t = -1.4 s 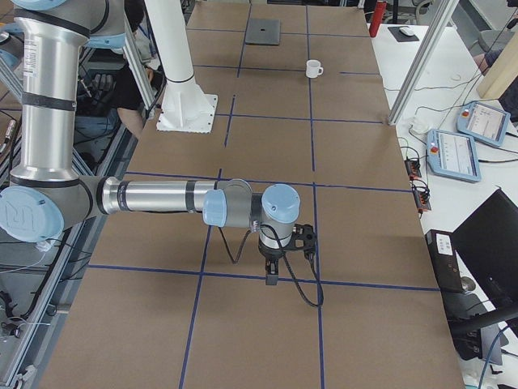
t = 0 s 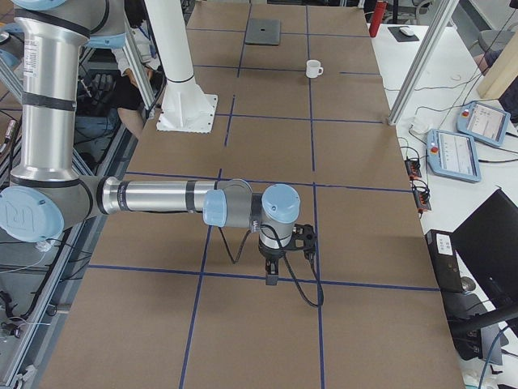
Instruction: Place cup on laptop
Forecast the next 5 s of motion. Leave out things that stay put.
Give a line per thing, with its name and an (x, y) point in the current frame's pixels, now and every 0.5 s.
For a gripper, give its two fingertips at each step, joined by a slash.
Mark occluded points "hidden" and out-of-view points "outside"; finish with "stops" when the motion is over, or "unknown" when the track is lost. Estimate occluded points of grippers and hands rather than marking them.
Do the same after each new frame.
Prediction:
white mug: (314, 69) (314, 69) (314, 69) (314, 69) (314, 69) (313, 69) (309, 61) (301, 47) (293, 34) (284, 27) (274, 21)
right gripper: outside outside outside (322, 66)/(321, 62) (321, 70)/(321, 66) (321, 73)/(321, 70) (316, 67)/(316, 64) (308, 53)/(308, 50) (301, 39)/(301, 36) (291, 31)/(291, 29) (281, 25)/(281, 23)

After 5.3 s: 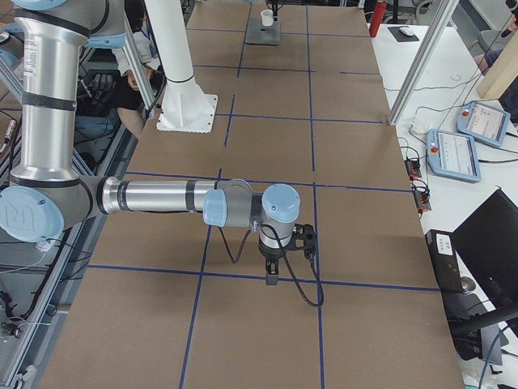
right gripper: (275, 21)/(275, 19) (274, 23)/(274, 21) (273, 24)/(273, 22) (271, 25)/(271, 23) (270, 26)/(270, 24) (270, 27)/(270, 24) (271, 19)/(271, 15) (271, 8)/(271, 5) outside outside outside

